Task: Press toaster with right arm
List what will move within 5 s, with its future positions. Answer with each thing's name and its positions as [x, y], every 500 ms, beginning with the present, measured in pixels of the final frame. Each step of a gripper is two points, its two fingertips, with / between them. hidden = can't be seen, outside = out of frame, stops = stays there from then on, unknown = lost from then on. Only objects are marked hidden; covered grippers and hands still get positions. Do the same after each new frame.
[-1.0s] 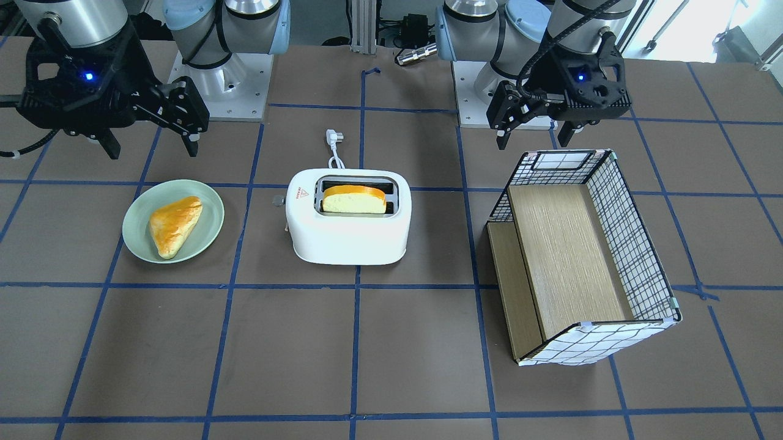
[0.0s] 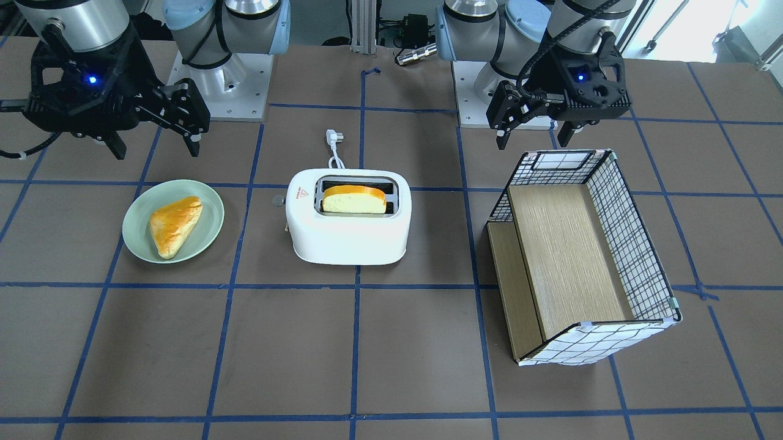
left gripper: [121, 158]/[196, 155] [145, 148]/[194, 145] [179, 152]/[212, 149] [215, 159]/[233, 155] [251, 165]/[255, 160] [264, 174]/[264, 169] [269, 184]/[269, 179] [275, 194]/[275, 189] [278, 198]/[278, 193] [281, 200]/[281, 196] [283, 205]/[283, 200]

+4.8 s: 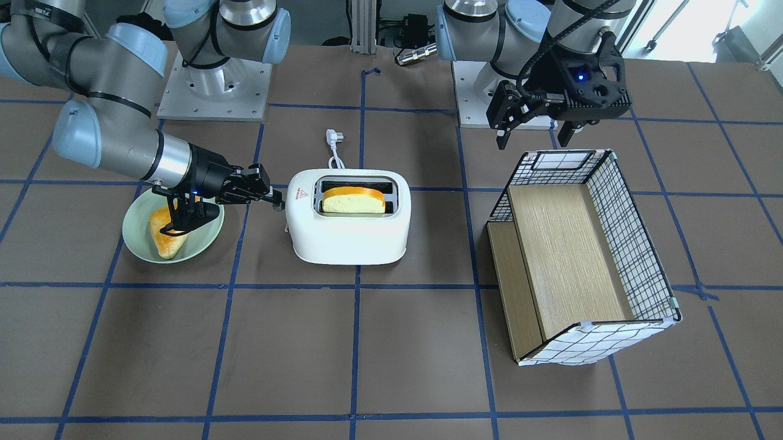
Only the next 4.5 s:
left gripper: [283, 202]/[283, 197] [283, 208]/[283, 203] [267, 200]/[267, 195] [249, 190]/[250, 185] [231, 179]/[233, 175] [201, 172]/[203, 168] [167, 165]/[170, 162] [149, 164]/[176, 164] [135, 165]/[190, 167] [125, 165]/[201, 169]

